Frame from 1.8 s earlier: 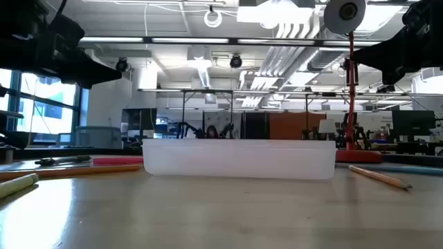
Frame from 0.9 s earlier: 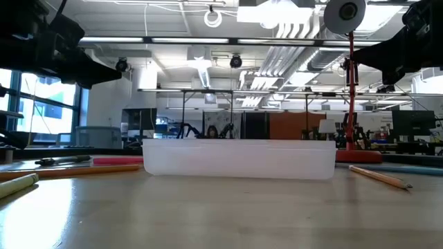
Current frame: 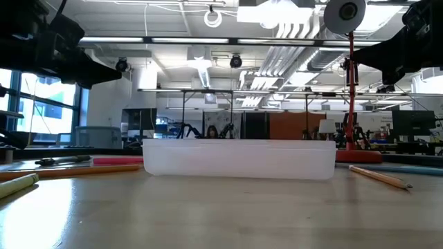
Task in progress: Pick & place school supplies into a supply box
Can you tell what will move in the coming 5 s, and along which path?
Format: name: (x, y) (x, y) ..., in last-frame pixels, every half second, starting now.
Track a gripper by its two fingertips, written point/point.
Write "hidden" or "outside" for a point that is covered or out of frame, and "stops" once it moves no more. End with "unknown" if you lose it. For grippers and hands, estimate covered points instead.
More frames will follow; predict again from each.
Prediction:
robot's left gripper: (121, 75)/(120, 74) (121, 75)/(120, 74) (121, 75)/(120, 74) (121, 75)/(120, 74) (121, 75)/(120, 74) (120, 73)/(119, 72) (125, 55)/(125, 54) (123, 52)/(122, 51) (125, 61)/(125, 60) stops
robot's right gripper: (351, 57)/(351, 57) (351, 57)/(351, 57) (351, 57)/(351, 57) (351, 57)/(351, 57) (351, 57)/(351, 57) (351, 57)/(351, 57) (351, 57)/(351, 57) (351, 57)/(351, 57) (352, 40)/(352, 40) (337, 68)/(337, 69) (330, 117)/(333, 120)

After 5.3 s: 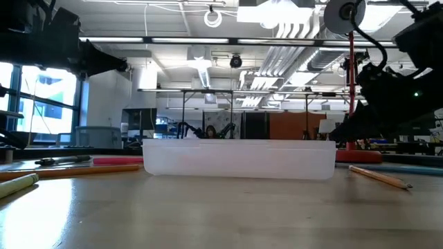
robot's left gripper: (125, 63)/(125, 62) (125, 64)/(125, 63) (125, 67)/(125, 66) (123, 70)/(124, 69) (124, 74)/(124, 73) (123, 80)/(123, 79) stops
robot's right gripper: (329, 138)/(332, 139) (317, 150)/(322, 149) (313, 148)/(319, 147) (314, 149)/(319, 149) (334, 156)/(338, 155) (345, 161)/(350, 160) (348, 164)/(351, 164) (326, 174)/(332, 171) (312, 153)/(316, 151) (321, 170)/(323, 168) (320, 183)/(325, 181)

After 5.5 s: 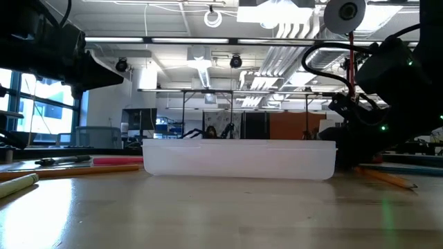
dark blue pen: (367, 168) (323, 132) (280, 96) (245, 128) (234, 162) (234, 168) stops
pink marker: (125, 160) (125, 160) (125, 160) (125, 160) (125, 160) (125, 160) (125, 160) (125, 160) (125, 160) (119, 160) (110, 160)
robot's left gripper: (123, 81)/(123, 79) (123, 80)/(123, 79) (123, 80)/(123, 79) (123, 80)/(123, 78) (123, 80)/(123, 78) (124, 64)/(124, 60) (137, 83)/(138, 78) (148, 121)/(150, 117) (147, 147)/(150, 143) (156, 162)/(160, 161) (171, 141)/(175, 139)
robot's right gripper: (323, 180)/(324, 180) (307, 137)/(308, 137) (219, 81)/(219, 81) (173, 131)/(173, 131) (169, 147)/(170, 146) (162, 127)/(166, 125) (163, 83)/(166, 83) (172, 84)/(176, 82) stops

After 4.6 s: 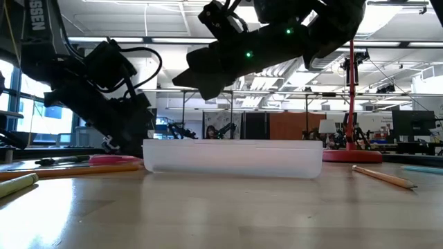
pink marker: (117, 160) (109, 160) (109, 160) (103, 159) (98, 159) (110, 152) (154, 125) (205, 129) (227, 148) (228, 165) (228, 165)
robot's left gripper: (155, 163)/(159, 162) (170, 136)/(174, 133) (121, 150)/(128, 149) (113, 161)/(121, 162) (117, 170)/(125, 170) (119, 170)/(121, 170) (191, 111)/(193, 110) (251, 122)/(252, 121) (288, 145)/(293, 144) (211, 104)/(211, 106) (108, 88)/(110, 90)
robot's right gripper: (174, 84)/(178, 82) (174, 85)/(178, 83) (175, 88)/(179, 86) (174, 88)/(178, 86) (173, 88)/(177, 86) (170, 84)/(174, 82) (215, 27)/(219, 26) (257, 19)/(260, 19) (263, 28)/(266, 28) (267, 35)/(269, 35) (266, 39)/(268, 40)

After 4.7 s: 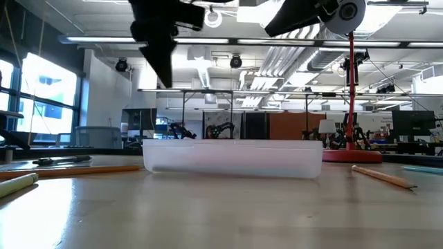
black pen: (62, 160) (62, 160) (62, 160) (61, 160) (60, 160) (74, 150) (138, 104) (189, 115) (209, 154) (211, 167) (211, 167)
robot's left gripper: (166, 85)/(166, 86) (85, 117)/(90, 120) (67, 139)/(75, 141) (73, 158)/(82, 158) (80, 164)/(88, 162) (91, 163)/(94, 162) (177, 101)/(179, 100) (233, 139)/(235, 138) (256, 135)/(258, 135) (264, 125)/(266, 124) (264, 126)/(265, 124)
robot's right gripper: (266, 34)/(269, 35) (265, 39)/(268, 40) (264, 38)/(267, 39) (262, 42)/(265, 43) (262, 44)/(265, 44) (262, 43)/(264, 44) (259, 40)/(262, 40) (266, 45)/(269, 46) (319, 86)/(323, 87) (401, 116)/(403, 114) outside

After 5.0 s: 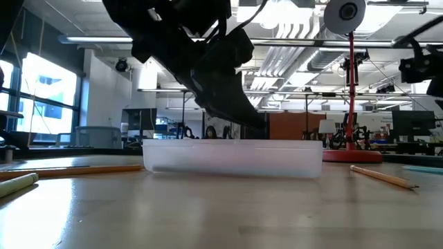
translucent plastic supply box: (233, 158) (233, 158) (233, 158) (233, 158) (233, 158) (233, 158) (233, 158) (233, 158) (233, 158) (238, 158) (242, 158)
dark blue pen: (234, 170) (234, 170) (234, 170) (234, 170) (234, 170) (234, 170) (234, 170) (234, 170) (235, 170) (239, 170) (243, 170)
pink marker: (228, 165) (228, 165) (228, 165) (228, 165) (228, 165) (228, 165) (228, 165) (228, 165) (229, 165) (233, 165) (238, 165)
black pen: (211, 167) (211, 167) (211, 167) (211, 167) (211, 167) (211, 167) (211, 167) (211, 167) (212, 167) (216, 167) (220, 167)
teal pencil: (431, 170) (431, 170) (428, 170) (426, 170) (421, 169) (406, 160) (342, 122) (254, 121) (217, 138) (225, 148) (233, 158)
robot's left gripper: (264, 126)/(265, 124) (266, 123)/(268, 122) (267, 123)/(268, 122) (266, 124)/(267, 122) (265, 121)/(267, 119) (216, 26)/(217, 26) (190, 11)/(190, 10) (186, 7)/(186, 6) (181, 15)/(181, 14) stops
robot's right gripper: outside (432, 161)/(436, 158) (411, 179)/(414, 177) (377, 178)/(380, 176) (373, 176)/(374, 175) (343, 162)/(343, 162) (271, 93)/(271, 93) (189, 108)/(189, 108) (172, 129)/(172, 129) (183, 140)/(183, 140) (186, 112)/(188, 109)

